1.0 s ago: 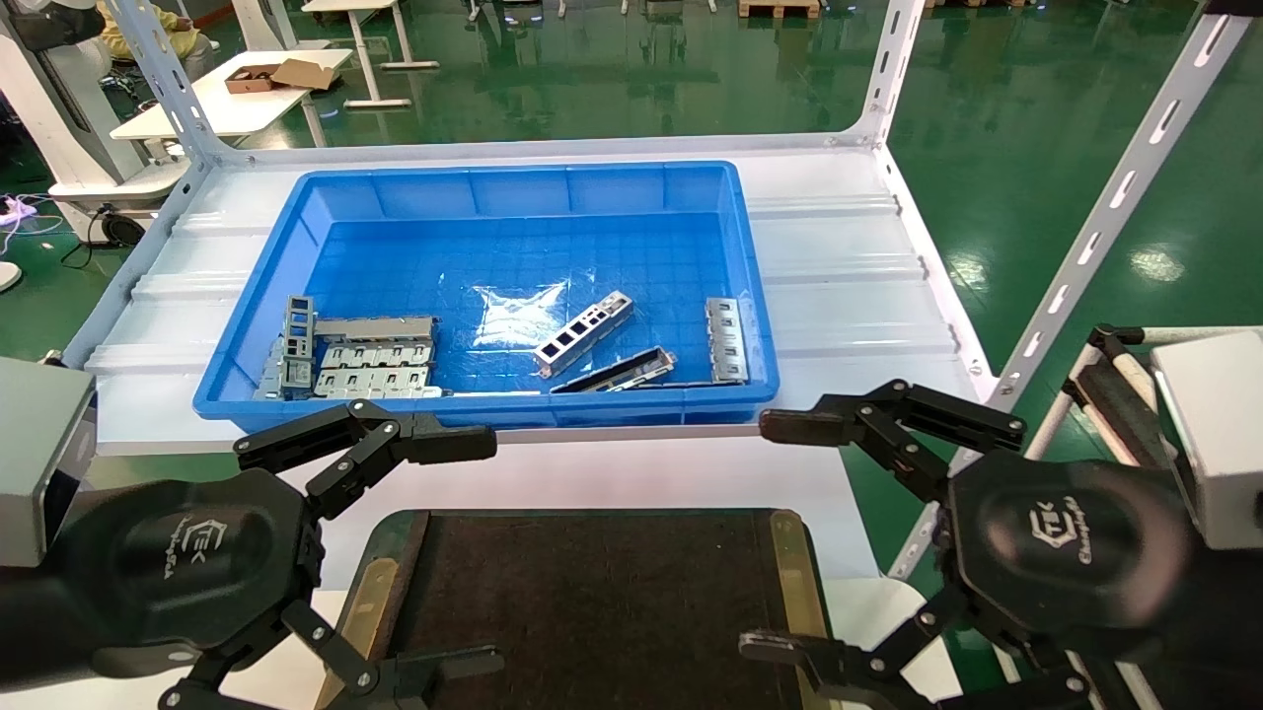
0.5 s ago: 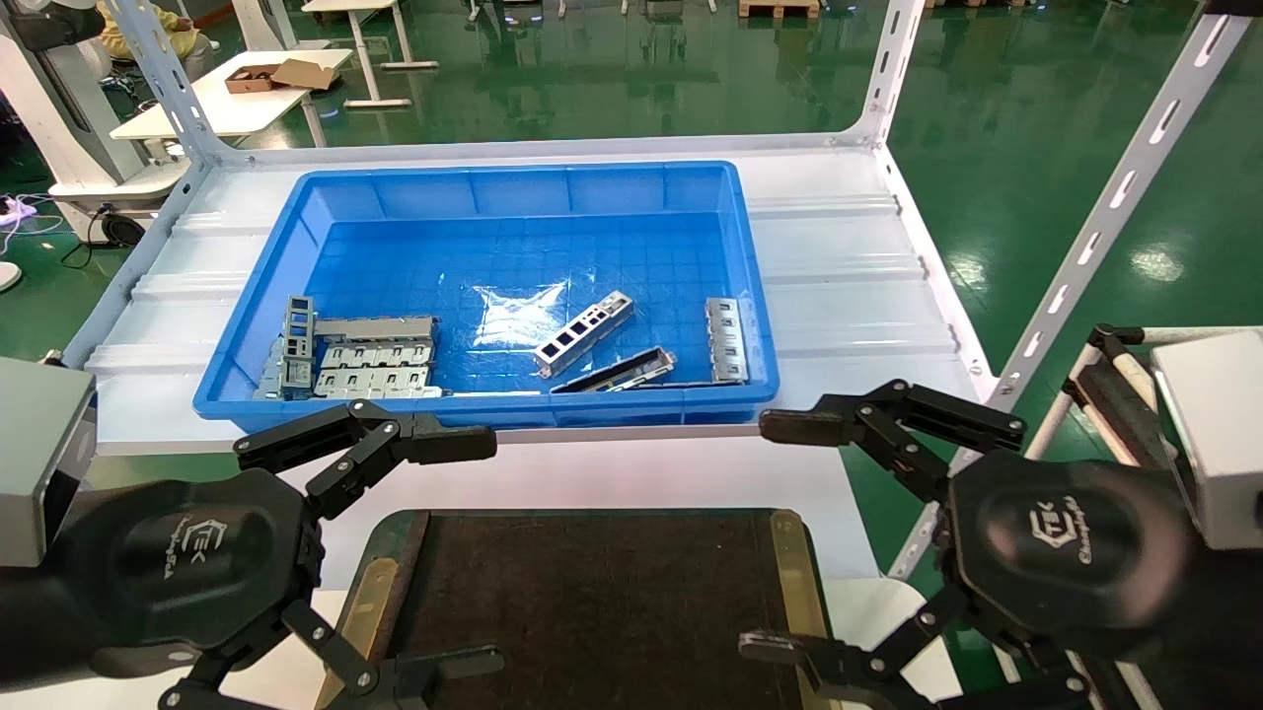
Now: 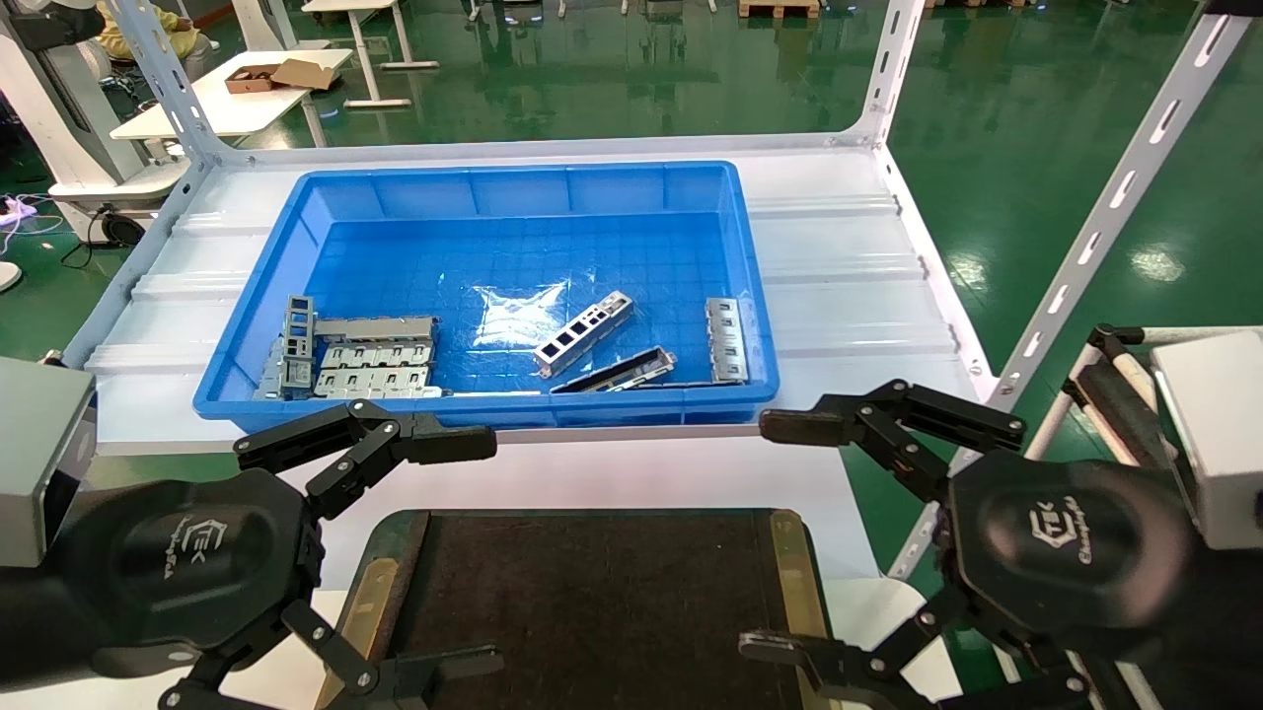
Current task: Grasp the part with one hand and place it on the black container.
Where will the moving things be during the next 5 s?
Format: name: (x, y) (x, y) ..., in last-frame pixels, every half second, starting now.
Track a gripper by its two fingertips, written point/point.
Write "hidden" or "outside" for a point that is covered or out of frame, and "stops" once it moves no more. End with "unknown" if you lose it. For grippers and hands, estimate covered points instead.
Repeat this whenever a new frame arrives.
perforated metal bracket: (584, 333) (584, 333) (584, 333) (584, 333) (584, 333) (584, 333) (584, 333) (584, 333) (572, 331) (564, 310) (582, 231)
robot's left gripper: (481, 628)/(478, 458) (487, 607)/(480, 443) (536, 460)/(506, 342) (580, 310)/(533, 235) (609, 285)/(558, 232) (619, 320)/(570, 273) (620, 338)/(571, 295) (610, 338)/(569, 303) (585, 329)/(563, 313) (580, 292)/(569, 284) (599, 230)/(588, 221)
robot's right gripper: (824, 625)/(826, 454) (824, 625)/(826, 454) (824, 625)/(826, 454) (824, 625)/(826, 454) (824, 625)/(826, 454) (824, 625)/(826, 454) (822, 622)/(824, 455) (808, 600)/(812, 469) (793, 560)/(796, 497) (790, 535)/(790, 520) (790, 531)/(790, 523)

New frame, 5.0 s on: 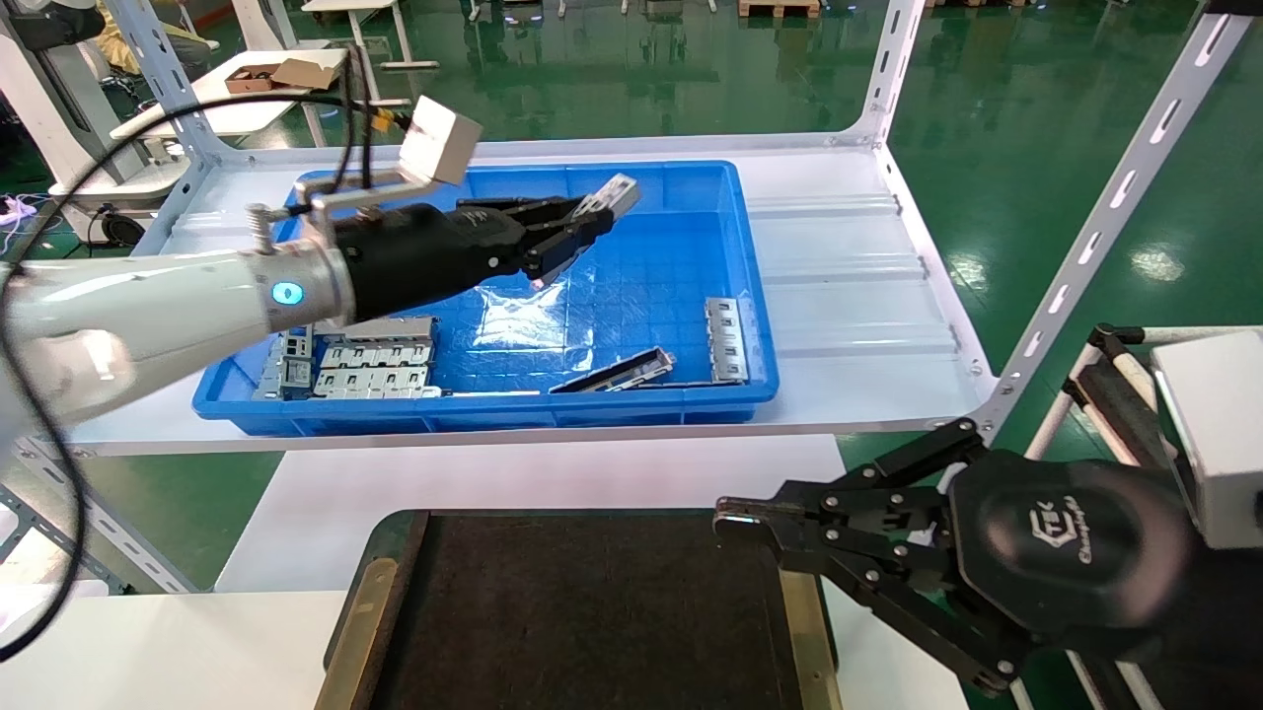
perforated metal bracket: (582, 231) (604, 341) (606, 529) (621, 601) (631, 631) (609, 611) (597, 596) (599, 595) (601, 601) stops
robot's left gripper: (599, 230)/(588, 221) (612, 322)/(602, 308) (624, 513)/(614, 498) (664, 630)/(653, 618) (638, 608)/(625, 602) (605, 585)/(592, 583) (601, 578)/(588, 578) (602, 580)/(590, 581) (607, 585)/(593, 586) (612, 572)/(584, 572) (596, 593)/(545, 578)
robot's right gripper: (790, 531)/(790, 523) (790, 531)/(790, 523) (790, 531)/(790, 523) (790, 531)/(790, 523) (790, 531)/(790, 523) (790, 531)/(790, 523) (790, 531)/(790, 523) (790, 531)/(790, 523) (790, 531)/(790, 523) (790, 544)/(792, 511) (799, 580)/(803, 482)

